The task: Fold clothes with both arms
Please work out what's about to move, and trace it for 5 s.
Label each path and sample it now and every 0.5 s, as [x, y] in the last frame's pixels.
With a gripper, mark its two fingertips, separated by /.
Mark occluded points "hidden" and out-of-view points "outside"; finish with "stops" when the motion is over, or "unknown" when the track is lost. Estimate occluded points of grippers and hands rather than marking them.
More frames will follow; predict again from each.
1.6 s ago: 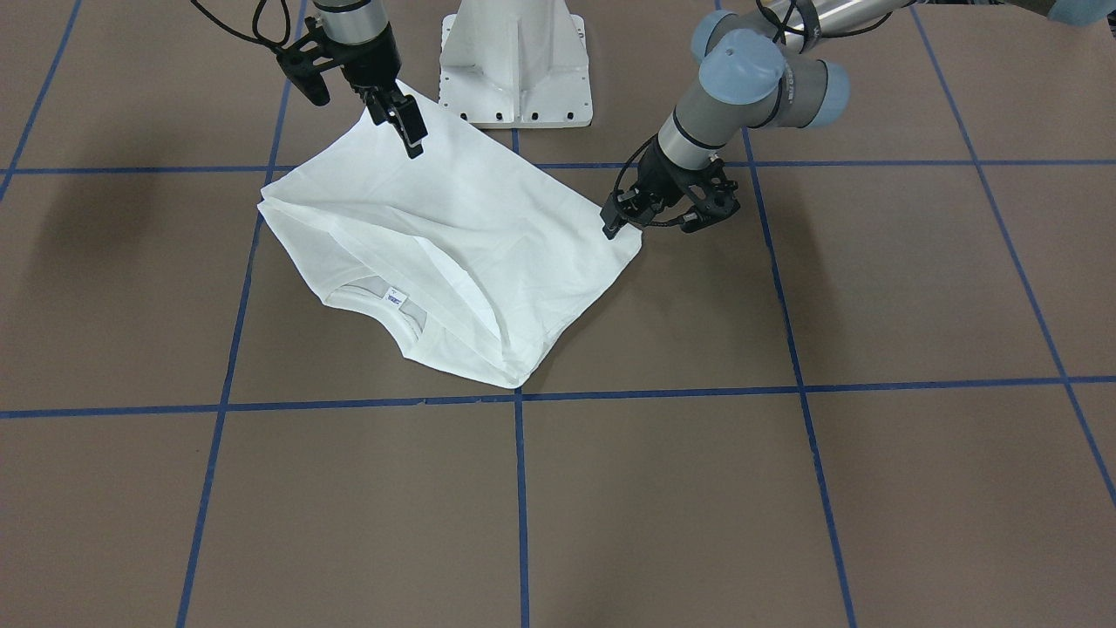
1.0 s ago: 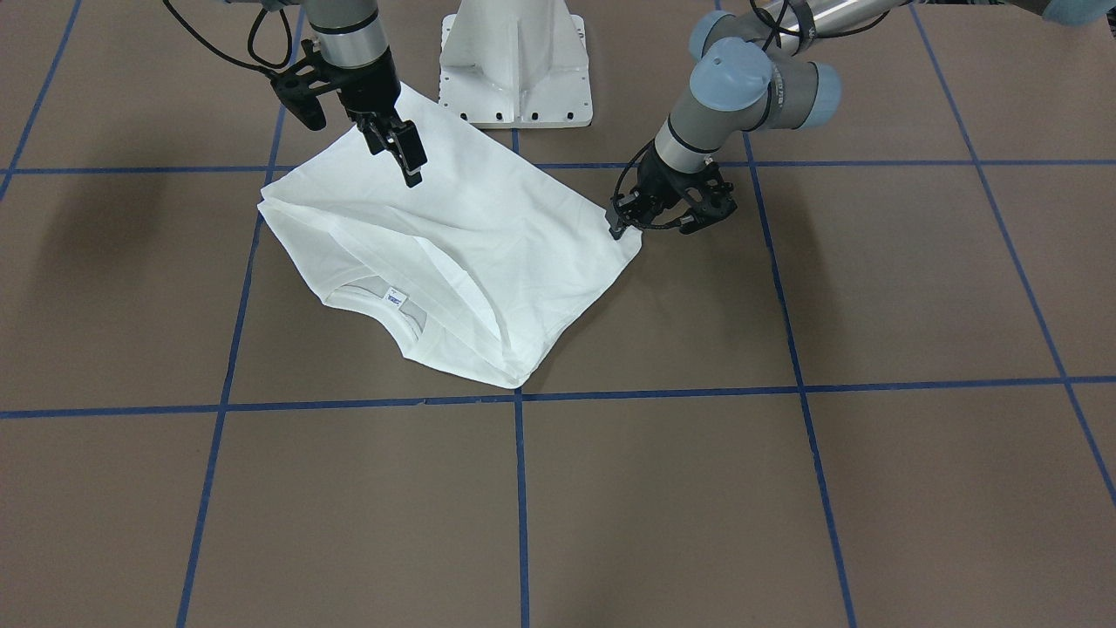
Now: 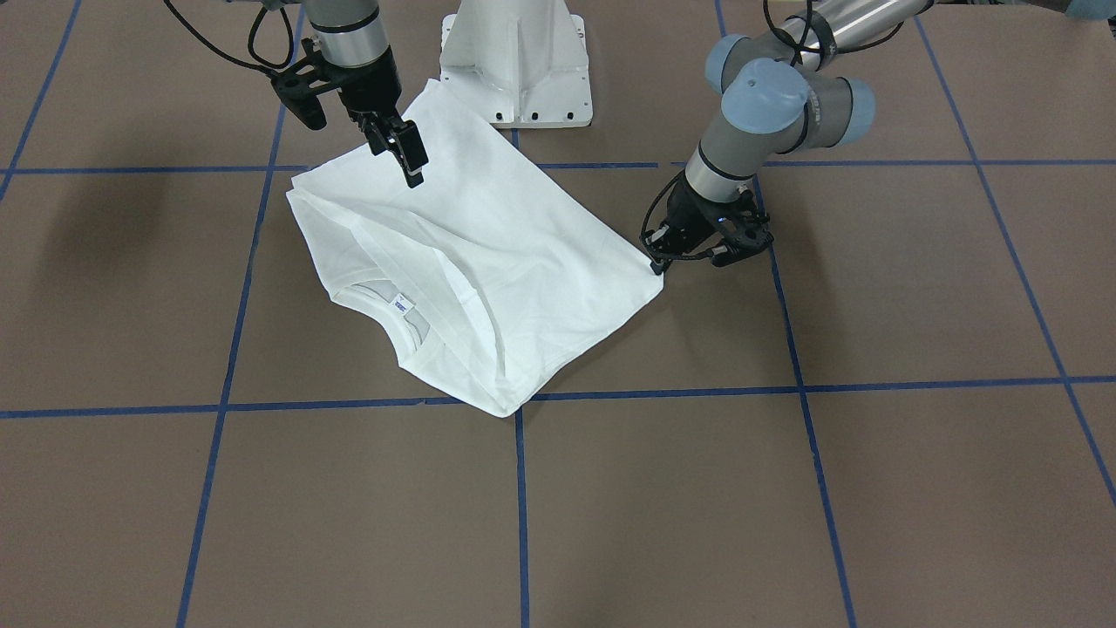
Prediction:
white T-shirt: [467, 258] [494, 294] [520, 329] [532, 345] stops
robot's left gripper: [655, 273]/[655, 273] [672, 413]/[672, 413] [663, 479]/[654, 482] [682, 434]/[656, 441] [690, 425]/[664, 432] [698, 416]/[672, 423] stops
robot's right gripper: [416, 185]/[382, 155] [428, 189]/[394, 159] [436, 197]/[400, 169] [436, 213]/[392, 189] [472, 230]/[419, 216] [493, 268]/[437, 263] [500, 288]/[462, 285] [482, 287]/[478, 286] [462, 275]/[461, 275] [444, 281]/[441, 281] [456, 266]/[413, 259]

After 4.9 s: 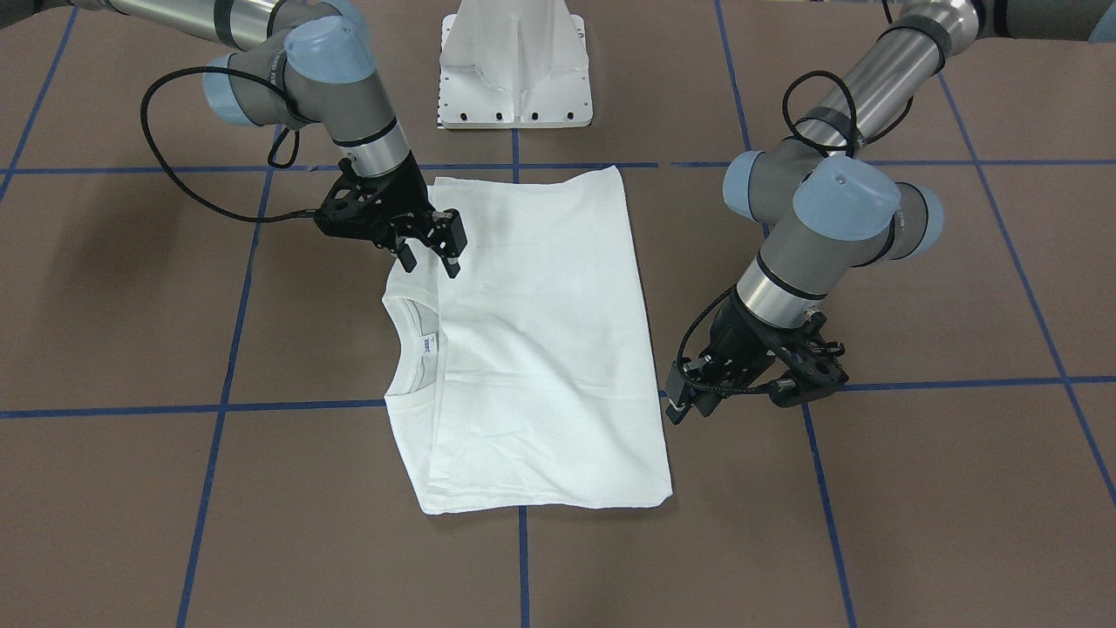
robot's left gripper: [699, 414]/[671, 420] [700, 412]/[671, 418] [701, 408]/[673, 414] [705, 403]/[677, 409] [705, 403]/[677, 409] [706, 403]/[678, 409] [706, 402]/[677, 408] [707, 401]/[679, 407] [711, 398]/[683, 404] [708, 390]/[680, 396] [649, 263]/[626, 266]
robot's right gripper: [454, 273]/[416, 268] [454, 222]/[414, 209] [441, 199]/[408, 180] [442, 193]/[409, 173] [447, 192]/[415, 174] [449, 195]/[419, 177] [446, 199]/[419, 183] [443, 201]/[420, 187] [441, 198]/[437, 195] [436, 192]/[434, 191] [433, 190]/[432, 189]

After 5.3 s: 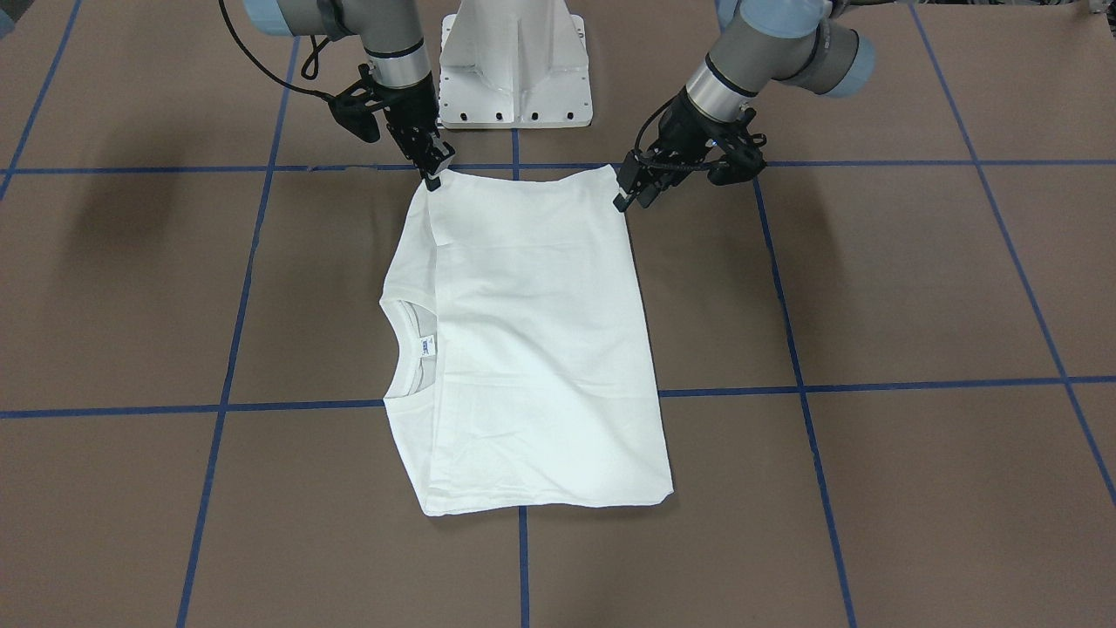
white T-shirt: [532, 345] [532, 345] [530, 337] [526, 312] [522, 287] [513, 262] [513, 276] [516, 301] [519, 326] [521, 335] [523, 340]
robot's left gripper: [638, 206]/[616, 210] [619, 177]/[601, 185] [617, 175]/[602, 182] [603, 167]/[602, 167] [584, 114]/[584, 114] [587, 97]/[587, 97] [587, 115]/[586, 115] [597, 231]/[596, 231] [634, 338]/[634, 338] [660, 404]/[657, 404] [736, 449]/[705, 457]
robot's right gripper: [434, 189]/[433, 188] [437, 188]/[435, 187] [437, 187]/[436, 186] [436, 185]/[435, 184] [429, 140]/[427, 139] [428, 108]/[426, 107] [419, 151]/[418, 150] [417, 262]/[415, 261] [432, 354]/[430, 353] [424, 407]/[408, 396] [347, 456]/[291, 426]

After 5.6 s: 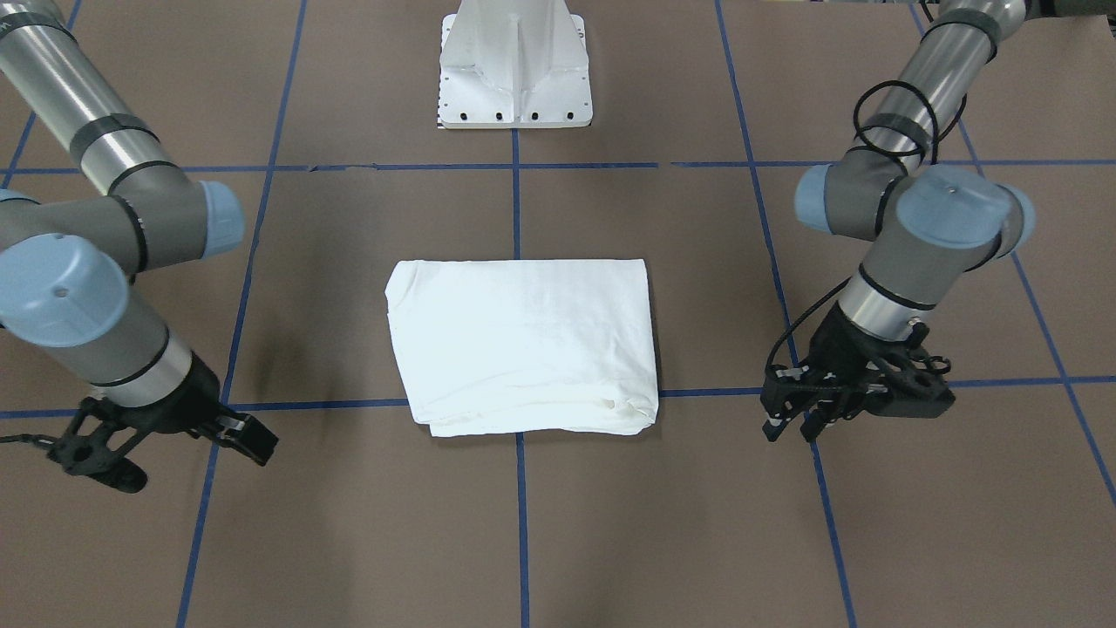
robot's left gripper: [888, 423]/[850, 414] [1107, 399]/[1059, 381] outside outside outside outside outside outside stops
robot's right gripper: [172, 454]/[105, 437] outside outside outside outside outside outside outside stops

